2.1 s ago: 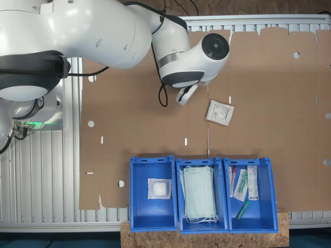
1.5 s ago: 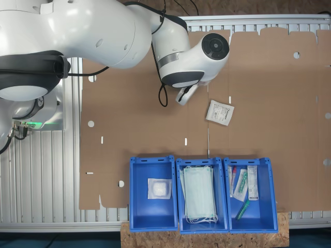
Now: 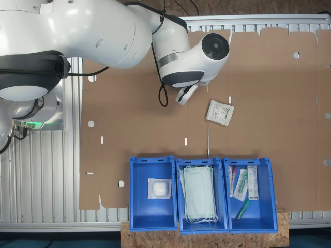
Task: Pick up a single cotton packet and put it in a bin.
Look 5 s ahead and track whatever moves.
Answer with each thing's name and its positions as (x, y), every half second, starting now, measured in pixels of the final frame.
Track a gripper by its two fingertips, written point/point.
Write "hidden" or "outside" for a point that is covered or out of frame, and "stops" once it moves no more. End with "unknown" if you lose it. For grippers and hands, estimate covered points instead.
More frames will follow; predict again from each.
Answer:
gripper: (200, 80)/(187, 97) (200, 80)/(187, 97) (200, 80)/(187, 97) (200, 79)/(186, 96) (205, 76)/(191, 95) (207, 77)/(196, 98) (212, 85)/(204, 107) (221, 97)/(215, 119) (222, 103)/(217, 124) (221, 103)/(216, 124) (219, 106)/(215, 126)

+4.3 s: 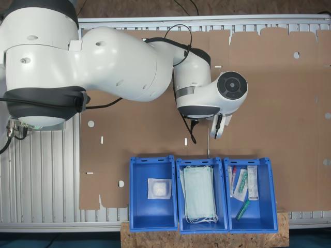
gripper: (222, 103)/(217, 124) (220, 105)/(215, 126) (219, 107)/(215, 127) (220, 107)/(216, 127) (220, 107)/(216, 127) (220, 107)/(216, 127) (220, 107)/(216, 127) (219, 110)/(216, 124) (218, 116)/(218, 118) stops

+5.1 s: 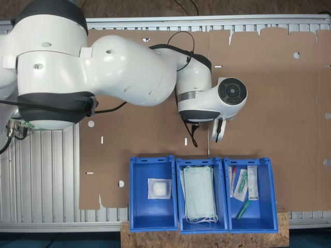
gripper: (218, 116)/(218, 119) (218, 116)/(218, 119) (220, 113)/(220, 116) (213, 102)/(212, 105) (192, 96)/(191, 100) (172, 100)/(171, 104) (169, 132)/(167, 135) (162, 160)/(160, 162) (160, 165)/(157, 166) (159, 167)/(156, 168) (161, 183)/(157, 183)

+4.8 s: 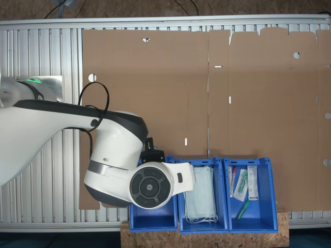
gripper: (161, 177)/(157, 178) (160, 186)/(156, 186) (159, 187)/(156, 187) (160, 188)/(156, 188) (160, 188)/(156, 188) (160, 188)/(156, 188) (165, 188)/(151, 188) (171, 188)/(145, 187) stops

